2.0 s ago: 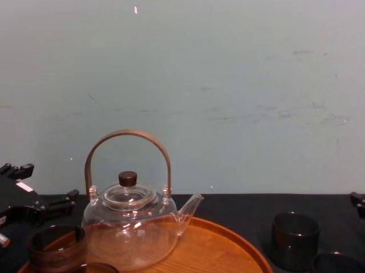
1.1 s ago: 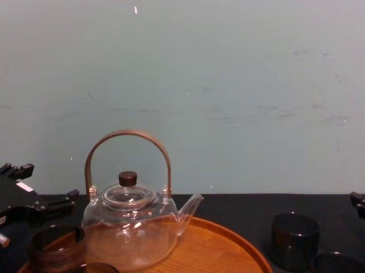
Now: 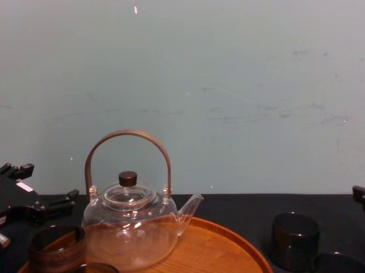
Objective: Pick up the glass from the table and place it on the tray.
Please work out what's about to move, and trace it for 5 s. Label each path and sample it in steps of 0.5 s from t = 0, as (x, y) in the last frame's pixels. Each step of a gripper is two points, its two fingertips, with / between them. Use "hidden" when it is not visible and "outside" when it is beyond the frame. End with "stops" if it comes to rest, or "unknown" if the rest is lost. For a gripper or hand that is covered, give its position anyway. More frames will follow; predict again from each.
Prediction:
right gripper: (355, 192)/(364, 177) outside outside outside outside outside outside (339, 272)/(361, 256) (331, 272)/(354, 258) (325, 272)/(348, 261) (325, 272)/(348, 263)

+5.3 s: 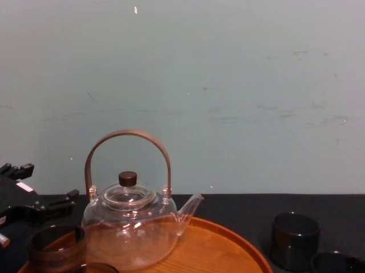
dark tinted glass cup: (338, 264) (336, 259) (320, 248) (275, 236) (234, 239) (218, 250) (202, 261) (197, 266) (196, 269) (195, 270) (194, 271)
right gripper: (326, 272)/(348, 263) (322, 272)/(345, 253) (305, 260)/(328, 231) (261, 240)/(282, 209) (219, 247)/(240, 217) (204, 259)/(224, 237) (189, 271)/(207, 256) (186, 272)/(204, 267) (186, 272)/(205, 270) stops

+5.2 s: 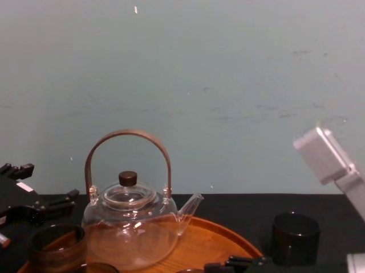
right gripper: (186, 272)/(206, 271) (230, 267)/(251, 253) (274, 260)/(295, 236) (311, 240)/(337, 215) (325, 233)/(358, 215) (321, 242)/(355, 224) (307, 249)/(340, 230) (291, 248)/(323, 230) (286, 246)/(315, 229) (282, 244)/(311, 227) (279, 242)/(306, 225)

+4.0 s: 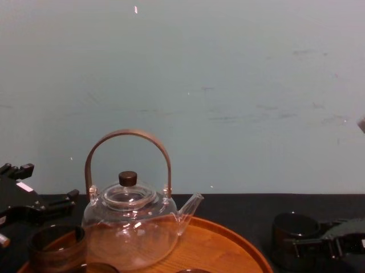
dark tinted glass cup: (295, 242) (295, 242) (295, 242) (295, 242) (295, 240) (295, 210) (282, 186) (244, 202) (232, 217) (226, 229) (224, 240)
right gripper: (286, 246)/(315, 229) (282, 244)/(311, 227) (279, 242)/(306, 225) (278, 242)/(304, 225) (278, 240)/(305, 223) (279, 210)/(308, 195) (269, 187)/(297, 169) (230, 204)/(256, 183) (221, 221)/(244, 196) (216, 234)/(237, 209) (213, 246)/(234, 220)

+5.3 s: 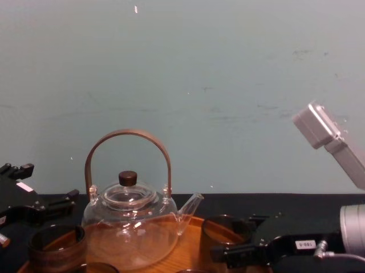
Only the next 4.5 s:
right gripper: (213, 254)/(233, 226) (213, 257)/(234, 230) (213, 258)/(235, 229) (216, 257)/(238, 227) (229, 253)/(251, 223) (265, 236)/(287, 208) (298, 203)/(326, 181) (319, 185)/(358, 171) (325, 202)/(364, 189) (325, 208)/(364, 194)

